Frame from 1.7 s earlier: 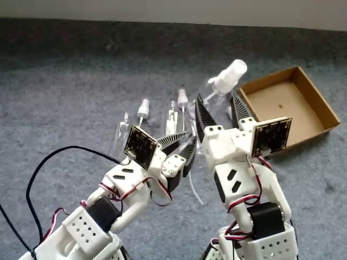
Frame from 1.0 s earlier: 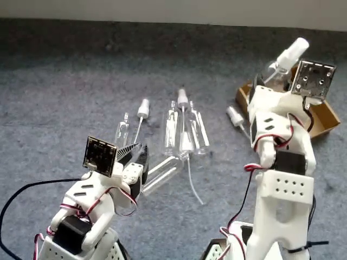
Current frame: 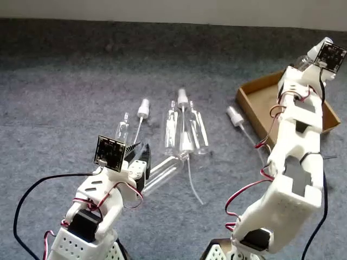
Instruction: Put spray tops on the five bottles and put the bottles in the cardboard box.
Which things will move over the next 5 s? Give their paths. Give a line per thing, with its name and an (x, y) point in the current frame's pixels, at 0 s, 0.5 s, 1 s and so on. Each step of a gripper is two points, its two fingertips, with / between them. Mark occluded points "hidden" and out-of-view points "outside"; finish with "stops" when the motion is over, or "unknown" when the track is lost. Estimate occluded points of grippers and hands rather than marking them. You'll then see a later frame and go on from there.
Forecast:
left gripper: (141, 142)/(148, 144) (141, 142)/(148, 144) (141, 142)/(148, 144) (141, 142)/(149, 144) (139, 141)/(147, 143) (137, 140)/(144, 141) (137, 140)/(144, 141) (137, 140)/(144, 141) (135, 140)/(142, 141) stops
right gripper: (290, 67)/(315, 73) (290, 66)/(314, 73) (290, 66)/(313, 73) (290, 66)/(313, 73) (290, 67)/(313, 73) (289, 73)/(313, 79) (287, 77)/(314, 83) (290, 74)/(318, 80) (292, 69)/(321, 75) (293, 63)/(324, 69) (282, 70)/(316, 74)

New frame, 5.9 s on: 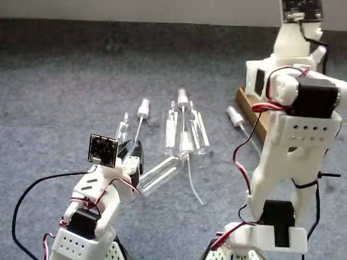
right gripper: (262, 81)/(300, 82) (220, 99)/(253, 95) (195, 112)/(222, 105) (191, 109)/(217, 106) (185, 109)/(210, 106) (185, 118)/(209, 113) (186, 123)/(211, 118) (187, 128)/(211, 124) (187, 128)/(211, 124) (187, 128)/(211, 124) (188, 131)/(212, 126)

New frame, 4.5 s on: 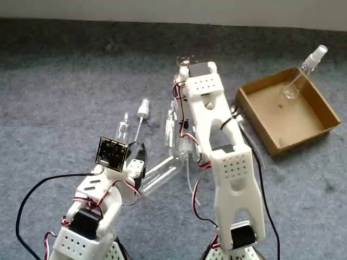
clear plastic bottle: (201, 133) (201, 133) (201, 132) (201, 132) (201, 132) (201, 131) (200, 130) (200, 129) (209, 109) (219, 90) (234, 93)
right gripper: (187, 128)/(211, 124) (188, 131)/(212, 126) (188, 136)/(213, 133) (187, 132)/(211, 128) (187, 132)/(210, 126) (187, 132)/(210, 126) (187, 133)/(209, 127) (187, 133)/(209, 127) (196, 114)/(221, 108) (206, 95)/(233, 89) (220, 101)/(252, 95)

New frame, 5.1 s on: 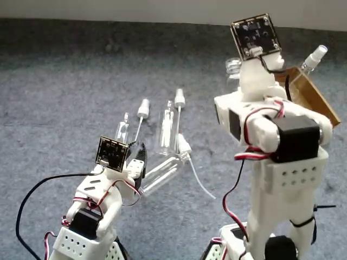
clear plastic bottle: (237, 95) (236, 116) (229, 133) (227, 136) stops
white spray top with tube: (139, 122) (139, 122) (139, 122) (139, 122) (139, 122) (139, 123) (130, 120) (128, 113) (137, 98) (135, 84) (124, 75)
clear plastic bottle: (121, 141) (121, 141) (121, 141) (121, 141) (121, 141) (122, 141) (98, 138) (62, 135) (50, 134) hidden hidden
left gripper: (136, 141)/(144, 143) (123, 145)/(130, 146) (101, 136)/(108, 138) (112, 119)/(119, 120) (123, 107)/(135, 110) (132, 99)/(147, 103) (132, 102)/(144, 106) (134, 99)/(144, 103) (142, 83)/(151, 86) (136, 66)/(147, 69) (120, 54)/(134, 57)
right gripper: (223, 103)/(256, 97) (219, 116)/(253, 112) (212, 126)/(245, 125) (209, 129)/(242, 128) (209, 131)/(242, 130) (209, 132)/(241, 131) (209, 132)/(241, 131) (209, 132)/(241, 131) (209, 132)/(241, 131) (209, 131)/(241, 130) (209, 128)/(241, 127)

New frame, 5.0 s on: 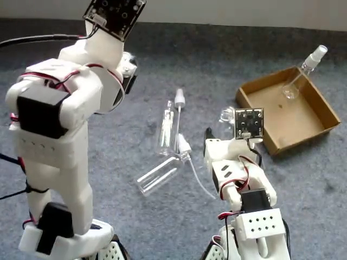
clear plastic bottle: (227, 136) (214, 133) (209, 137) (209, 139) stops
white spray top with tube: (124, 75) (143, 73) (180, 77) (201, 79) (205, 75) (210, 74) (209, 65) (202, 62) (203, 85) (204, 111) (205, 117)
left gripper: (120, 54)/(134, 57) (132, 49)/(149, 54) (165, 50)/(183, 56) (189, 51)/(206, 57) (198, 46)/(214, 53) (205, 44)/(220, 50) (196, 34)/(212, 39) (188, 31)/(204, 36) (190, 57)/(205, 61) (192, 87)/(205, 91) (194, 95)/(207, 99)
right gripper: (209, 128)/(241, 127) (197, 123)/(229, 121) (192, 128)/(223, 125) (192, 131)/(223, 128) stops

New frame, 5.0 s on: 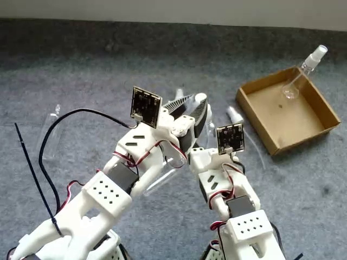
clear plastic bottle: (207, 140) (206, 139) (206, 138) (208, 137) (218, 129) (231, 120) (207, 127) (189, 134) (189, 135) (187, 138) (187, 139)
white spray top with tube: (205, 117) (204, 115) (204, 115) (206, 114) (218, 103) (232, 94) (206, 102) (185, 111) (185, 112) (183, 116) (183, 118)
left gripper: (194, 95)/(207, 99) (197, 96)/(204, 99) (196, 103)/(203, 107) (176, 107)/(183, 111) (160, 135)/(167, 138) (156, 137)/(164, 140) (147, 129)/(157, 131) (132, 100)/(140, 102) (140, 74)/(148, 76) (155, 51)/(162, 54) (159, 48)/(167, 50)
right gripper: (191, 133)/(222, 129) (190, 133)/(221, 128) (191, 132)/(222, 127) (192, 130)/(223, 125) (199, 120)/(232, 115) (210, 109)/(246, 106) (187, 119)/(220, 111) (170, 130)/(201, 118) (170, 131)/(200, 119) (169, 136)/(198, 123) (169, 137)/(198, 125)

